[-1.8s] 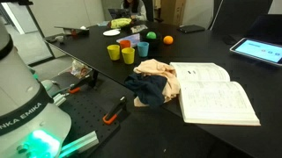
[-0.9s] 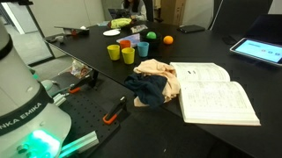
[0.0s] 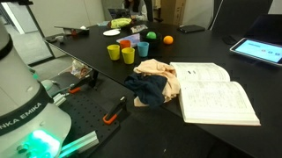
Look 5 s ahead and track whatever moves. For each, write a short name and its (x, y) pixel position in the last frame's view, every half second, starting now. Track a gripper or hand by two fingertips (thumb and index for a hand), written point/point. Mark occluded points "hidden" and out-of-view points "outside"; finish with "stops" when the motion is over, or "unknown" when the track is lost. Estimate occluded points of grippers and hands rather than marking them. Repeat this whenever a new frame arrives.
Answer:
human hand: outside outside outside outside (16, 38)/(24, 39) (21, 43)/(33, 47) (27, 41)/(39, 44) (32, 40)/(44, 44) (34, 40)/(46, 44) stops
gripper: outside outside outside outside (131, 8)/(115, 8) (133, 17)/(117, 16) (132, 24)/(116, 22) (129, 25)/(114, 23) (129, 29)/(115, 26) (124, 30)/(111, 27) (121, 32)/(107, 30)

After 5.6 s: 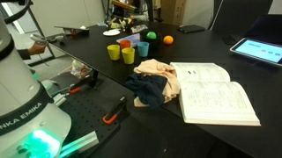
human hand: (37, 42)/(48, 44) (16, 24)/(21, 26) (13, 29)/(21, 29) outside outside outside outside (11, 4)/(13, 13) outside outside (6, 5)/(11, 10)
gripper: (122, 35)/(109, 32) (127, 18)/(114, 17) outside (128, 12)/(115, 12) (128, 24)/(114, 24) (128, 25)/(114, 25) (128, 32)/(114, 29) (128, 48)/(115, 45) (132, 43)/(120, 41) stops

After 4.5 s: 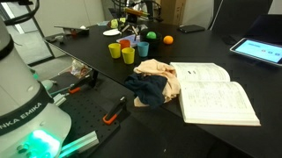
orange cup: (125, 47) (125, 47) (125, 47) (125, 47) (125, 47) (128, 44) (134, 40) (139, 36) (142, 36) (143, 38) (143, 42)
gripper: (135, 41)/(123, 39) (134, 42)/(121, 40) (134, 43)/(122, 42) (133, 46)/(125, 46) (130, 47)/(129, 47) (131, 44)/(131, 44) (138, 37)/(137, 37) (146, 34)/(145, 34) (149, 32)/(148, 32) (150, 37)/(149, 37) (149, 42)/(148, 42)

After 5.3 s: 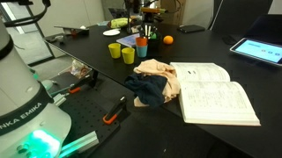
yellow cup: (115, 50) (115, 50) (115, 50) (115, 50) (115, 50) (115, 50) (115, 50) (114, 51) (111, 50) (116, 44) (121, 37)
gripper: (148, 43)/(147, 43) (151, 43)/(143, 43) (154, 35)/(141, 35) (143, 33)/(129, 31) (134, 39)/(120, 35) (128, 43)/(114, 40) (124, 43)/(110, 41) (121, 47)/(111, 46) (117, 51)/(114, 50) (118, 48)/(117, 47) (124, 36)/(124, 36)

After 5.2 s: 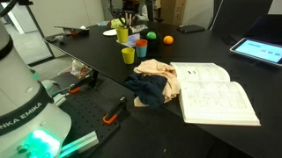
yellow cup: (123, 35) (135, 32) (143, 34) (143, 38) (140, 37) (137, 39) (136, 42) stops
gripper: (129, 32)/(128, 32) (141, 29)/(140, 29) (150, 30)/(149, 31) (150, 36)/(149, 36) (146, 34)/(145, 34) (143, 36)/(143, 36) (142, 39)/(140, 39) (146, 40)/(136, 39) (148, 32)/(134, 31) (144, 34)/(129, 32) (142, 39)/(128, 37)

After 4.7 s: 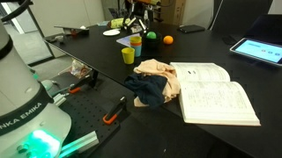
gripper: (143, 37)/(128, 35) (143, 40)/(129, 37) (144, 41)/(130, 39) (143, 45)/(128, 43) (137, 50)/(123, 47) (131, 53)/(117, 49) (132, 51)/(118, 48) (134, 50)/(120, 47) (134, 54)/(120, 51) (135, 55)/(122, 52) (131, 54)/(127, 53)

